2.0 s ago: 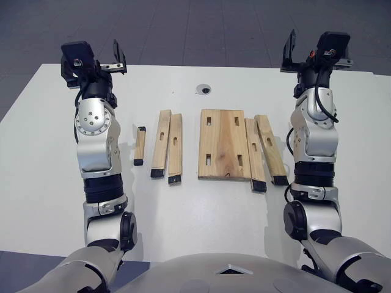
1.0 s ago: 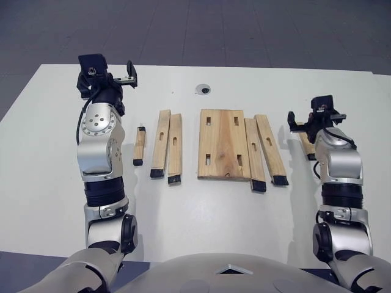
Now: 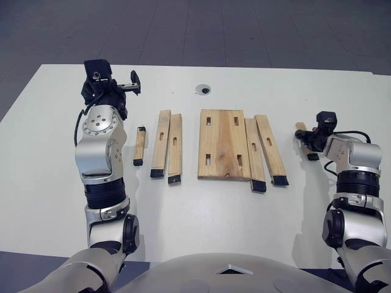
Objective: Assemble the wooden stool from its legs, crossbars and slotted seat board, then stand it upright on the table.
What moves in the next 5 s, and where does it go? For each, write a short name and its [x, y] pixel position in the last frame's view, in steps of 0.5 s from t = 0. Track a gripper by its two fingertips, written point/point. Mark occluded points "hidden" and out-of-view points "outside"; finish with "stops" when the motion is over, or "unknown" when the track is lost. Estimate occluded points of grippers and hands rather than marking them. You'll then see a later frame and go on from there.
short wooden crossbar with one black end: [307, 141] [304, 140] [271, 113] [237, 86] [221, 74] [217, 72] [199, 80] [172, 95] [145, 110] [148, 118] [152, 120]
left gripper: [87, 78]/[134, 70] [84, 82]/[129, 74] [132, 64]/[173, 55] [179, 47]/[216, 35] [200, 43]/[227, 34] [204, 49]/[219, 46] [189, 62]/[198, 61] [161, 79]/[170, 78] [133, 97]/[142, 95] [137, 107]/[145, 104] [142, 108]/[150, 106]
right gripper: [296, 134]/[315, 128] [298, 133]/[307, 131] [261, 108]/[272, 101] [224, 83]/[237, 71] [208, 73]/[221, 59] [206, 75]/[218, 58] [219, 70]/[238, 55] [242, 61]/[274, 50] [265, 52]/[310, 44] [276, 53]/[323, 51] [275, 55]/[321, 52]

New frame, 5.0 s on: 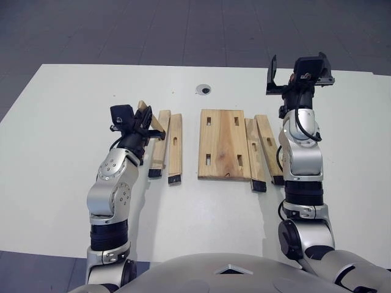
short wooden crossbar with one black end: [152, 120] [149, 120] [149, 121] [151, 126] [154, 122] [159, 123] [156, 122] [155, 121] stops
left gripper: [142, 108]/[150, 106] [139, 108]/[147, 106] [138, 110]/[147, 109] [144, 115]/[152, 114] [147, 112]/[156, 110] [148, 133]/[166, 135] [139, 112]/[163, 113] [120, 57]/[155, 53] [125, 39]/[160, 33] [131, 46]/[168, 42] [130, 64]/[172, 63]
right gripper: [275, 55]/[321, 52] [273, 55]/[319, 52] [269, 56]/[314, 53] [265, 53]/[310, 49] [263, 54]/[309, 49] [261, 49]/[307, 43] [261, 49]/[307, 43] [261, 50]/[306, 44] [257, 52]/[301, 46] stops

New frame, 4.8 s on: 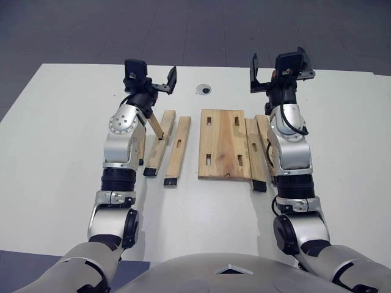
short wooden crossbar with one black end: [154, 122] [152, 120] [154, 121] [156, 121] [158, 121] [161, 121] [165, 121] [167, 120] [167, 120] [164, 119] [162, 118]
slotted wooden leg: [160, 143] [161, 141] [161, 142] [161, 142] [161, 142] [164, 142] [168, 140] [170, 140] [169, 140] [167, 139] [166, 139]
left gripper: [134, 65]/[175, 66] [124, 62]/[167, 60] [128, 83]/[166, 86] [132, 104]/[166, 112] [141, 135]/[165, 142] [148, 151]/[166, 156] [151, 153]/[168, 158] [148, 150]/[171, 157] [139, 147]/[169, 154] [136, 148]/[168, 157] [136, 142]/[167, 155]
right gripper: [255, 53]/[299, 46] [254, 54]/[298, 48] [255, 56]/[299, 50] [257, 59]/[300, 53] [256, 62]/[299, 56] [256, 64]/[299, 58] stops

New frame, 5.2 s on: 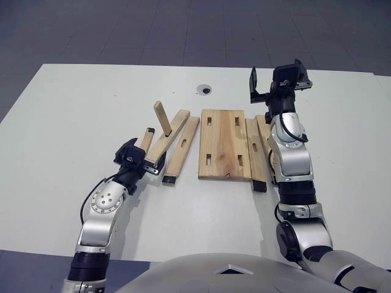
short wooden crossbar with one black end: [162, 118] [162, 118] [161, 118] [159, 115] [156, 112] [182, 18] [206, 29] [207, 33] [206, 40] [213, 41] [238, 27]
slotted wooden leg: [166, 139] [165, 139] [165, 139] [163, 136] [162, 134] [199, 51] [216, 62] [217, 64] [223, 62] [242, 50] [265, 42]
left gripper: [137, 138]/[166, 151] [146, 137]/[174, 151] [155, 143]/[172, 153] [152, 143]/[167, 150] [148, 143]/[163, 146] [170, 71]/[188, 84] [187, 78]/[203, 92] [187, 81]/[203, 95] [188, 87]/[205, 104] [191, 110]/[207, 138] [212, 147]/[211, 182]
right gripper: [254, 67]/[296, 59] [252, 68]/[294, 60] [251, 68]/[293, 60] [253, 67]/[293, 64] [255, 67]/[293, 68] [244, 0]/[249, 35] [232, 0]/[242, 38] [234, 15]/[243, 36] [240, 13]/[250, 30] [261, 0]/[269, 16] [290, 0]/[294, 12]

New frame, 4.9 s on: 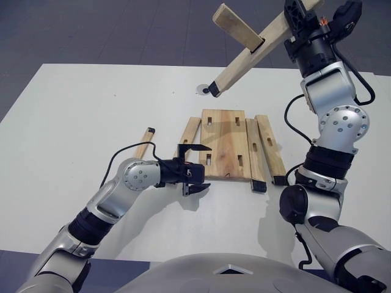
short wooden crossbar with one black end: [238, 27] [238, 25] [241, 40] [247, 68] [253, 91] [257, 96] [262, 102] [252, 114] [243, 121] stops
slotted wooden leg: [266, 42] [263, 43] [265, 59] [272, 84] [278, 105] [283, 109] [288, 113] [283, 114] [277, 112] [274, 110] [275, 109]
slotted wooden seat board: [224, 145] [224, 137] [225, 134] [225, 133] stops
slotted wooden leg: [255, 154] [256, 155] [256, 155] [256, 155] [257, 154] [258, 154] [259, 154] [266, 154] [270, 153] stops
slotted wooden leg: [271, 150] [272, 150] [272, 150] [272, 150] [272, 150] [272, 150] [272, 150] [278, 149] stops
left gripper: [212, 150]/[211, 184] [214, 138]/[213, 171] [180, 107]/[184, 125] [121, 62]/[134, 55] [74, 26]/[95, 0] [75, 27]/[98, 0] [77, 28]/[101, 0] [71, 25]/[95, 0] [64, 19]/[91, 0] [65, 16]/[95, 0] [73, 19]/[104, 0]
right gripper: [290, 0]/[294, 12] [290, 0]/[293, 13] [292, 18]/[296, 30] [297, 47]/[302, 59] [301, 71]/[307, 82] [305, 75]/[311, 86] [309, 79]/[315, 89] [295, 83]/[307, 92] [281, 84]/[299, 92] [276, 82]/[295, 89] [265, 96]/[290, 100]

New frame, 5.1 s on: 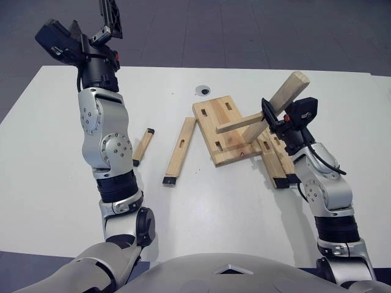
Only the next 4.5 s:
slotted wooden leg: [280, 148] [281, 148] [282, 148] [286, 147] [290, 146] [302, 124] [343, 39] [310, 34] [277, 30] [250, 26]
left gripper: [75, 20]/[106, 0] [76, 21]/[108, 0] [37, 10]/[73, 0] [47, 15]/[82, 0] [56, 20]/[90, 0] [59, 26]/[91, 0] [65, 32]/[93, 2] [117, 21]/[144, 1] [169, 9]/[194, 1] [211, 0]/[235, 0]
right gripper: [263, 98]/[289, 103] [276, 59]/[309, 50] [300, 100]/[333, 91] [288, 128]/[317, 118] [278, 151]/[299, 142] [293, 132]/[310, 127] [331, 57]/[354, 55] [297, 50]/[323, 41] [262, 42]/[291, 27] [235, 37]/[266, 16]

